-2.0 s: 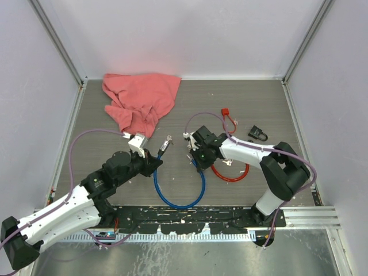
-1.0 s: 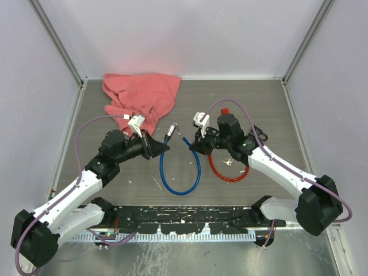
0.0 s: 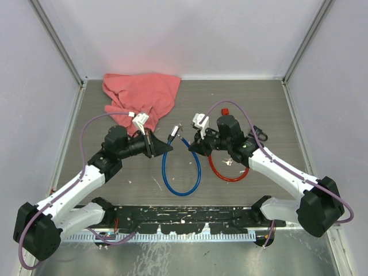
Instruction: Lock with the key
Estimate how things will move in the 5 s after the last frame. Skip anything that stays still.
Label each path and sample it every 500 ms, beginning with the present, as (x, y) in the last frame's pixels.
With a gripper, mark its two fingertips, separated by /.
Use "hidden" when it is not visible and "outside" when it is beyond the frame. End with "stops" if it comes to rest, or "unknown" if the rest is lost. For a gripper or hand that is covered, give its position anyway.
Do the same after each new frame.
blue cable lock: (181, 161) (179, 162) (177, 163) (174, 165) (169, 160) (168, 161) (167, 165) (167, 167) stops
small silver keys on ring: (180, 126) (180, 128) (182, 130) (187, 134) (190, 135) (191, 138) (191, 143) (192, 145) (195, 148) (196, 151) (196, 151)
robot's left gripper: (171, 147)/(172, 147) (169, 147)/(169, 148) (168, 149)/(168, 150) (169, 151)/(170, 152) (169, 143)/(170, 144) (170, 147)/(170, 149) (169, 150)/(169, 151) (169, 151)/(170, 153) (173, 156)/(173, 157) stops
robot's right gripper: (189, 148)/(190, 147) (189, 148)/(190, 147) (188, 150)/(189, 149) (187, 153)/(187, 152) (184, 146)/(185, 145) (186, 149)/(187, 148) (193, 159)/(193, 144) (209, 153)/(208, 137) (202, 144)/(203, 137) (198, 148)/(198, 144) (197, 150)/(197, 150)

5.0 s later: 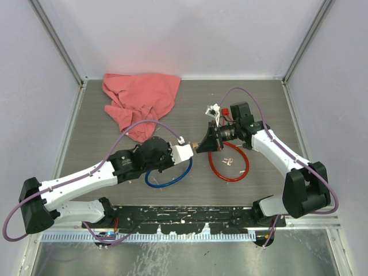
blue cable lock: (168, 168) (169, 169) (169, 169) (167, 170) (167, 171) (167, 171) (167, 171) (167, 173) (169, 170) (163, 169) (159, 166)
robot's left gripper: (174, 157)/(174, 158) (175, 159)/(175, 160) (174, 158)/(174, 159) (172, 158)/(173, 160) (172, 158)/(172, 159) (172, 158)/(172, 160) (172, 158)/(172, 160) (172, 161)/(172, 162) (173, 158)/(173, 159) (167, 154)/(167, 155) (161, 152)/(161, 153)
robot's right gripper: (197, 150)/(197, 150) (198, 153)/(198, 152) (198, 152)/(198, 151) (206, 151)/(202, 138) (199, 153)/(199, 141) (194, 151)/(195, 145) (193, 151)/(193, 148) (193, 155)/(193, 154) (196, 150)/(196, 150) (199, 143)/(199, 143) (200, 144)/(200, 144)

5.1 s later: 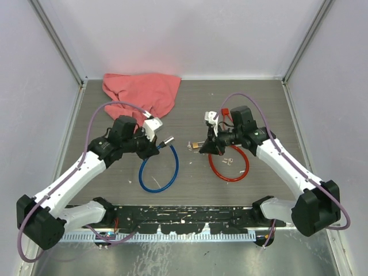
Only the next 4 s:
blue cable lock: (159, 166) (158, 158) (153, 162) stops
small silver keys on ring: (197, 152) (198, 163) (188, 170) (185, 173) stops
robot's left gripper: (157, 150)/(158, 151) (143, 147)/(143, 147) (127, 152)/(134, 148) (114, 147)/(128, 139) (115, 118)/(129, 117) (105, 104)/(120, 113) (101, 108)/(118, 116) (103, 111)/(121, 118) (106, 113)/(123, 118)
robot's right gripper: (200, 150)/(200, 150) (196, 161)/(197, 161) (192, 168)/(194, 165) (203, 145)/(209, 135) (219, 112)/(236, 97) (227, 93)/(249, 77) (238, 81)/(264, 67) (237, 80)/(262, 68) (235, 78)/(260, 67)

